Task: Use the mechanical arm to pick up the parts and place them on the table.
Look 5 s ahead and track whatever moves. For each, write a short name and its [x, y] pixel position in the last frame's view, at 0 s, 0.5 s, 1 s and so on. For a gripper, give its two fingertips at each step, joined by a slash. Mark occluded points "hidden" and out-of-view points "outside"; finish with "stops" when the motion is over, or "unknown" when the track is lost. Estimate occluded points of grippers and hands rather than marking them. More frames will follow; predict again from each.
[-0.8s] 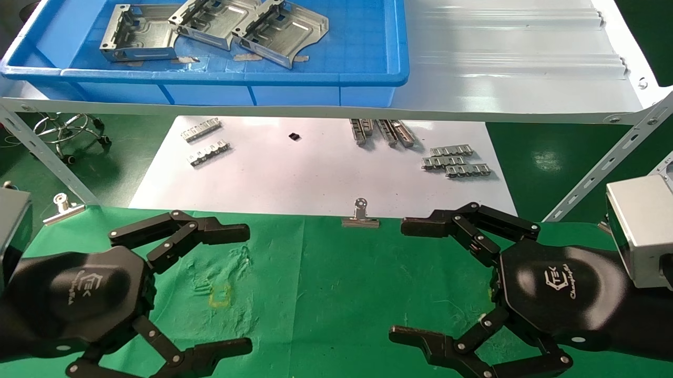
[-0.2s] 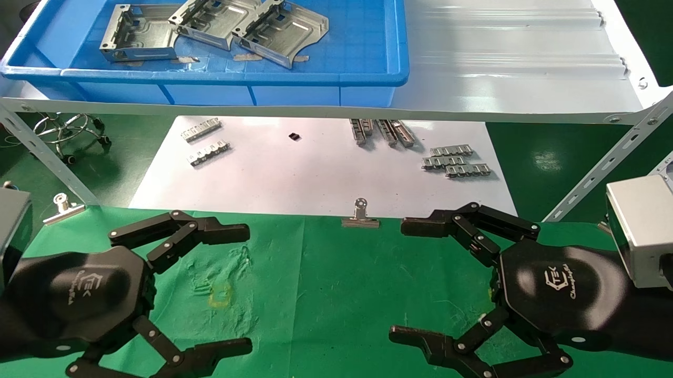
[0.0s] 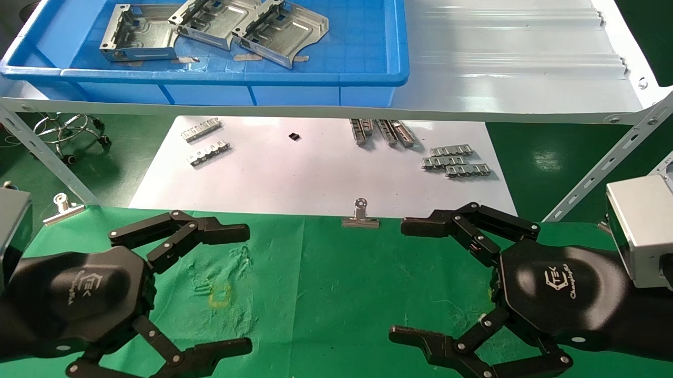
stamped metal bracket: [142, 31] [142, 31] [142, 31] [142, 31] [142, 31] [142, 31] [142, 31] [142, 31] [137, 33] [136, 16] [152, 15]
robot's left gripper: [251, 318]/[247, 227] [270, 188]/[249, 124] [243, 59]/[208, 27] outside outside outside [147, 7]/outside [143, 18]/[109, 7] [129, 13]/[112, 8] outside outside
robot's right gripper: [397, 337]/[400, 229] [392, 329]/[395, 233] [381, 306]/[384, 249] [377, 284]/[378, 267] [377, 278]/[378, 273] stops

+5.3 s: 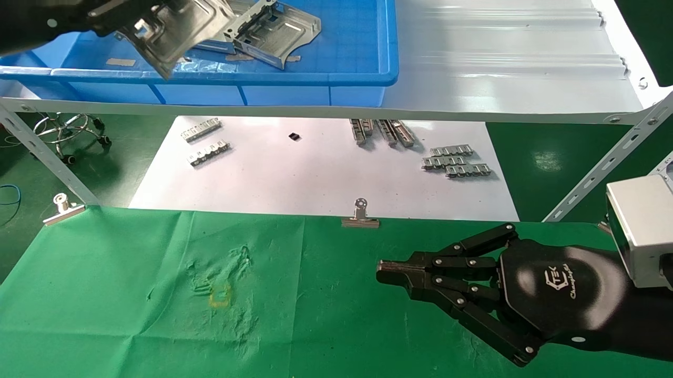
stamped metal bracket: [177, 27] [221, 159] [200, 291] [201, 298] [210, 303] [214, 303] stops
robot's left gripper: outside [235, 111]/[233, 101] [229, 242]/[230, 233] [227, 267]/[228, 259] [233, 276]/[234, 269] [237, 276]/[237, 268] [232, 273]/[232, 256] [236, 273]/[233, 234] [244, 275]/[237, 220] [249, 280]/[241, 216] [250, 303]/[244, 224]
robot's right gripper: [377, 278]/[378, 273] [377, 278]/[378, 273] [377, 278]/[378, 273] [377, 278]/[378, 273] [377, 278]/[378, 273] [377, 278]/[378, 273] [377, 278]/[378, 273] [377, 279]/[378, 272] [378, 293]/[380, 260] [385, 316]/[388, 242] [394, 334]/[398, 231]

